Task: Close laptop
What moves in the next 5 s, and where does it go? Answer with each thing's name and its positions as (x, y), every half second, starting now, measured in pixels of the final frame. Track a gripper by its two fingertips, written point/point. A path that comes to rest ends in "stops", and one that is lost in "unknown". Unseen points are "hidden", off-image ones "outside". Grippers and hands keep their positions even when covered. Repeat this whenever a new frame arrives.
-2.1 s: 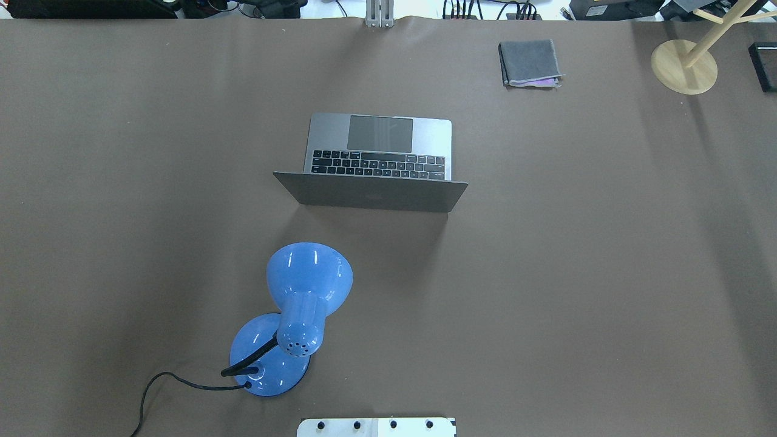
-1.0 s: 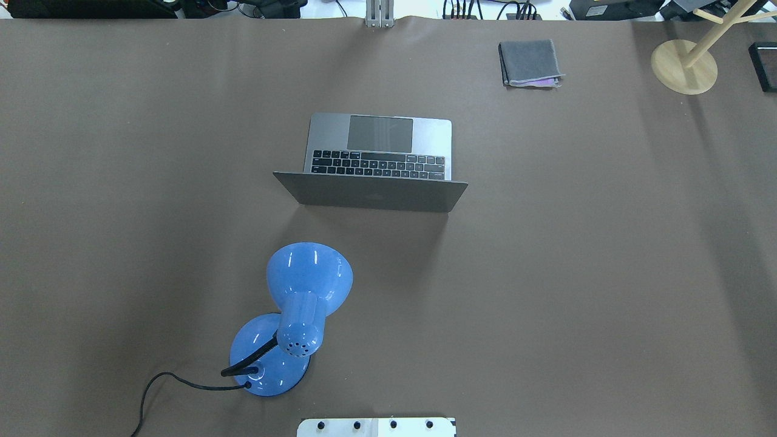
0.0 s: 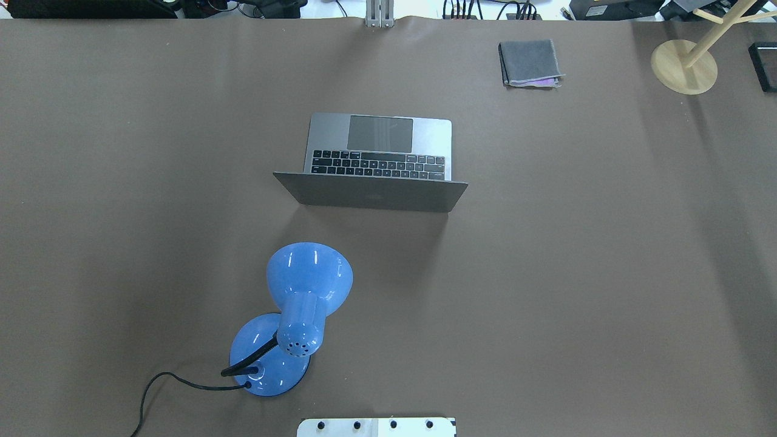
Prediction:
robot's left gripper: outside outside outside (16, 119)/(47, 135) (101, 146)/(126, 152) (179, 169)/(181, 169) (231, 197)/(231, 197) (264, 218)/(264, 218) (281, 220)/(281, 220) (288, 215)/(288, 215) (298, 196)/(298, 196)
robot's right gripper: outside outside outside (765, 183)/outside (697, 189)/(715, 192) (657, 201)/(657, 201) (577, 222)/(577, 222) (490, 237)/(490, 237) (447, 229)/(447, 229) (443, 207)/(443, 207) (451, 186)/(451, 186)

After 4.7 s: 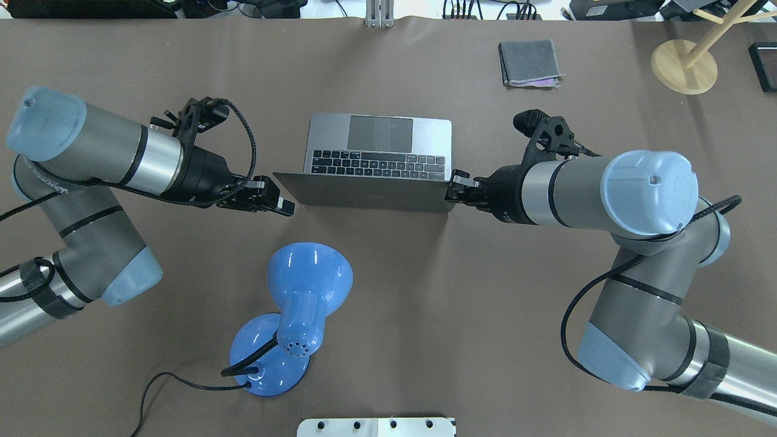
robot's left gripper: (292, 209)/(292, 209) (299, 185)/(299, 185) (299, 158)/(299, 158) (310, 139)/(310, 139) (314, 124)/(314, 124) (309, 115)/(309, 115) (304, 115)/(304, 115) (309, 115)/(309, 115) (299, 105)/(299, 105) (200, 89)/(205, 89) (54, 79)/(84, 89)
robot's right gripper: (448, 195)/(448, 195) (453, 183)/(453, 183) (453, 177)/(453, 177) (453, 160)/(453, 160) (454, 139)/(454, 139) (449, 134)/(449, 134) (450, 136)/(450, 136) (452, 135)/(452, 135) (469, 121)/(469, 121) (542, 108)/(560, 112) (663, 123)/(706, 123)

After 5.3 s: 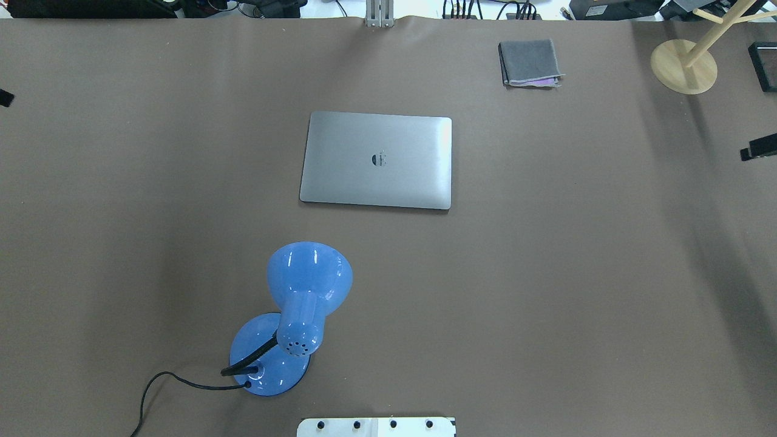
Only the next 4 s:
robot's left gripper: outside/(11, 101) outside outside outside outside stops
robot's right gripper: (741, 154)/outside outside outside outside outside stops

